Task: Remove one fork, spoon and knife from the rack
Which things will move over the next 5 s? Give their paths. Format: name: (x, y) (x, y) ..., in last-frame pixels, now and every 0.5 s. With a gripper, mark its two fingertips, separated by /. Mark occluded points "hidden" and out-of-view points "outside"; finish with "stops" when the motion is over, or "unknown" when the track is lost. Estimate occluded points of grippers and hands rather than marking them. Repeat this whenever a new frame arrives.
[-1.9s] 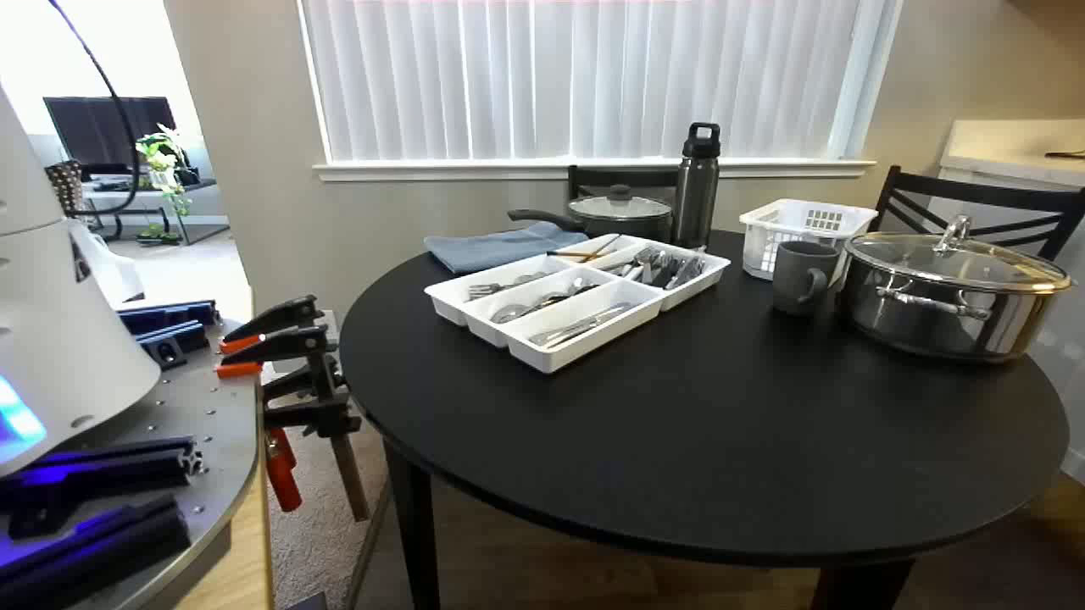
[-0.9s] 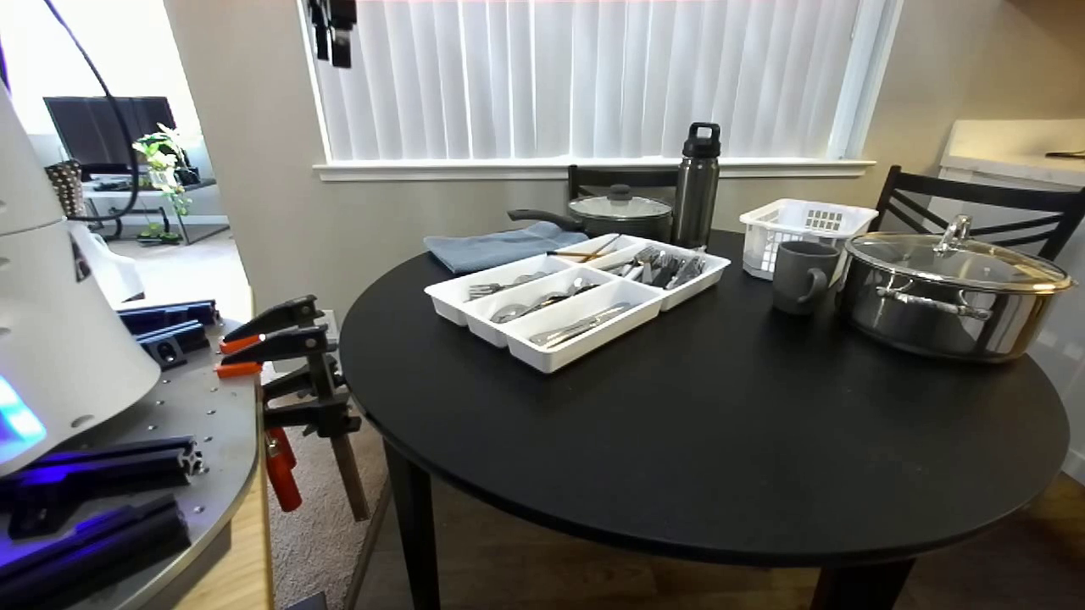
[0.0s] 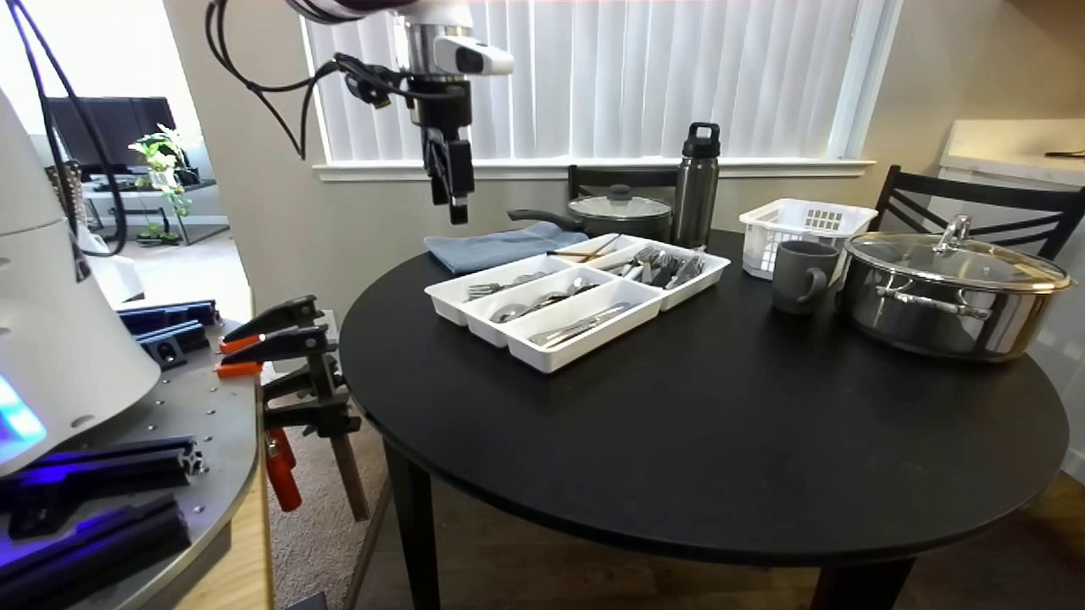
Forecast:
silver fork: (505, 285) (505, 285) (505, 285) (505, 285) (505, 285) (507, 284) (513, 280) (521, 268) (516, 261) (498, 267) (490, 280)
gripper: (458, 223)/(441, 206) (492, 266)/(476, 244) (501, 282)/(488, 259) (501, 292)/(493, 272) (514, 288)/(506, 271) (512, 296)/(509, 289) (513, 286)/(511, 284) (523, 269)/(522, 268) (523, 263)/(522, 262) (495, 270)/(495, 270) (488, 282)/(487, 281)

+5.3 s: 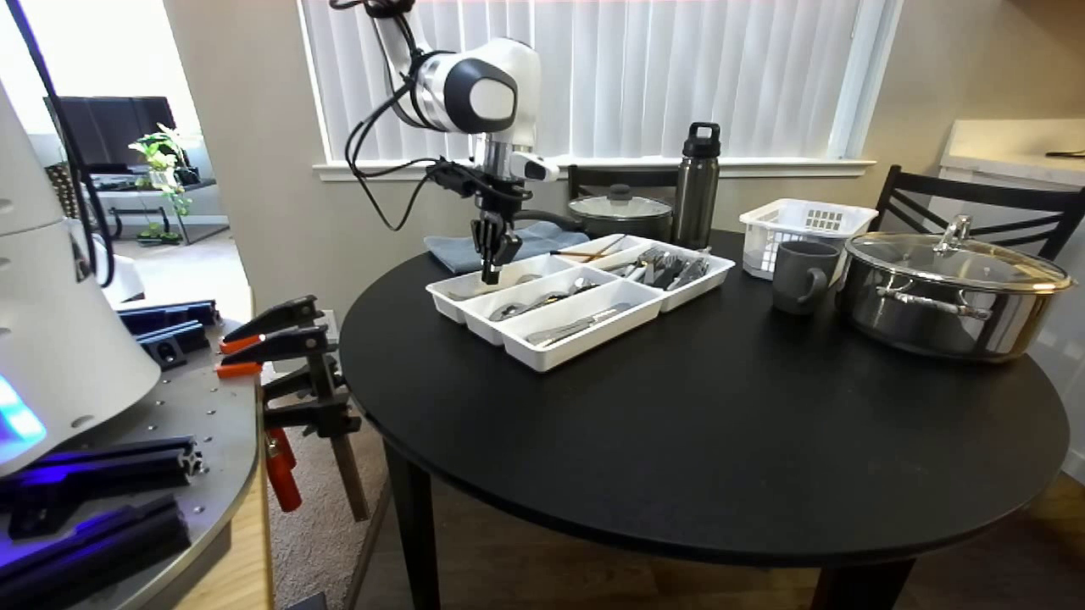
silver fork: (492, 286) (492, 288) (492, 288) (492, 288) (492, 289) (498, 282) (518, 264) (546, 245) (598, 259) (619, 295) (629, 334)
gripper: (491, 285)/(488, 282) (490, 288)/(488, 287) (496, 293)/(482, 284) (500, 298)/(482, 286) (491, 301)/(486, 297) (490, 298)/(489, 297) (511, 259)/(510, 258) (538, 250)/(536, 250) (605, 254)/(602, 255) (630, 317)/(626, 317) (633, 337)/(629, 337)

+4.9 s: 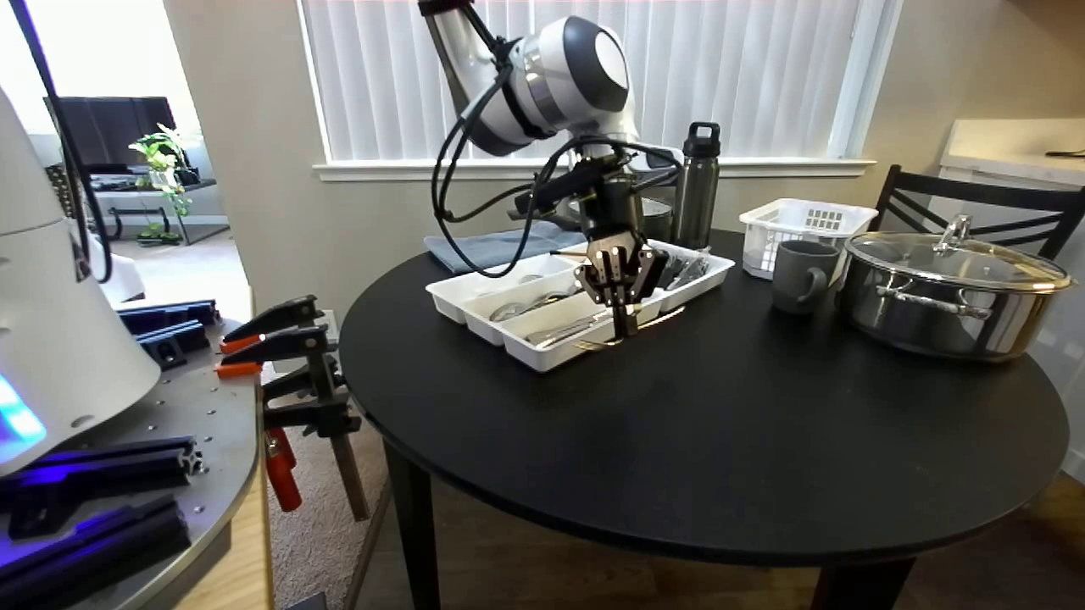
silver fork: (627, 332) (642, 350) (657, 368) (666, 380) stops
gripper: (630, 337)/(627, 338) (646, 343)/(640, 344) (667, 331)/(635, 336) (624, 266)/(580, 264) (530, 254)/(498, 241) (524, 269)/(495, 254) (549, 289)/(528, 277) (571, 290)/(553, 278) (573, 297)/(559, 288) (573, 297)/(562, 290) (573, 299)/(566, 294)

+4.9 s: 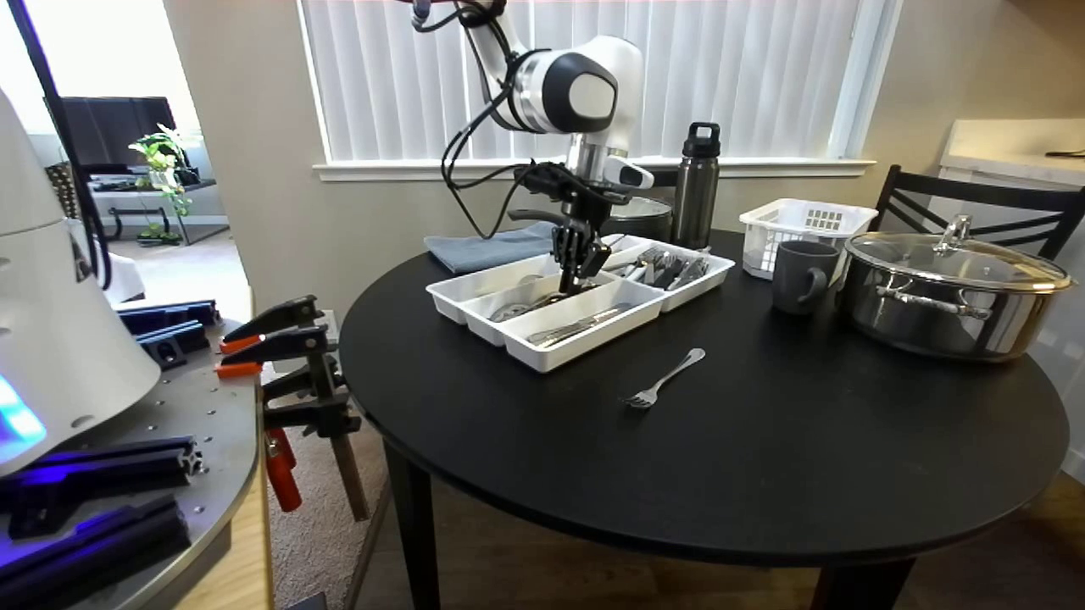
silver spoon: (551, 298) (556, 297) (564, 294) (574, 267) (573, 241) (580, 238) (617, 322) (652, 359) (689, 364) (709, 375) (720, 383)
gripper: (573, 299)/(566, 294) (579, 303)/(571, 298) (582, 298)/(580, 297) (593, 267)/(590, 266) (578, 227)/(575, 227) (602, 233)/(598, 235) (643, 322)/(639, 325) (675, 353)/(671, 355) (710, 355)/(706, 358) (725, 362)/(721, 364) (743, 340)/(722, 352)

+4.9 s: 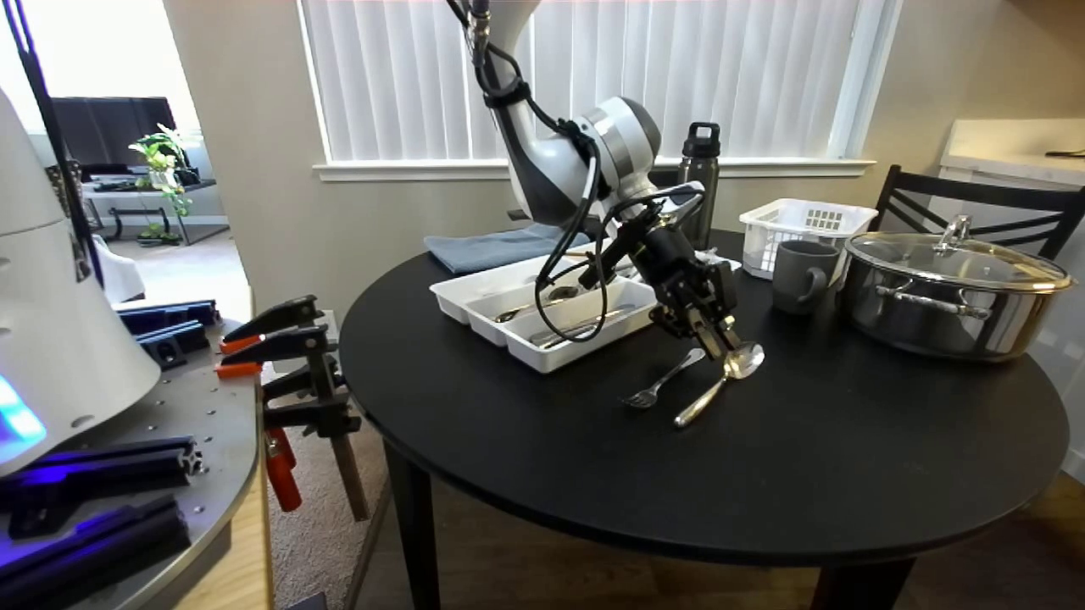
gripper: (737, 348)/(722, 357) (750, 290)/(713, 313) (675, 238)/(635, 258) (579, 264)/(552, 266) (577, 270)/(556, 269) (582, 300)/(568, 293) (585, 321)/(576, 311) (584, 334)/(579, 325) (575, 335)/(575, 325) (567, 344)/(569, 326) (566, 342)/(567, 333)

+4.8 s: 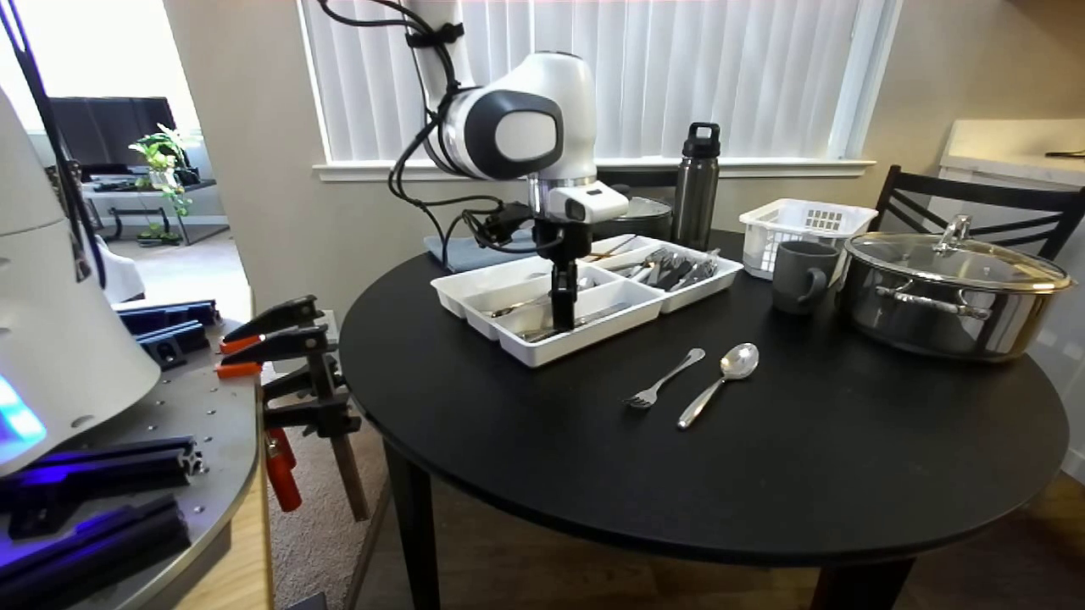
silver table knife: (576, 322) (582, 315) (587, 304) (581, 287) (572, 271) (591, 282) (592, 345) (608, 362) (627, 372) (631, 381) (631, 381)
gripper: (566, 343)/(567, 331) (565, 339)/(565, 331) (575, 309)/(575, 306) (570, 292)/(569, 290) (561, 278)/(559, 277) (593, 271)/(588, 272) (592, 352)/(587, 353) (616, 364)/(611, 365) (626, 361)/(617, 363) (647, 338)/(620, 344) (639, 271)/(609, 279)

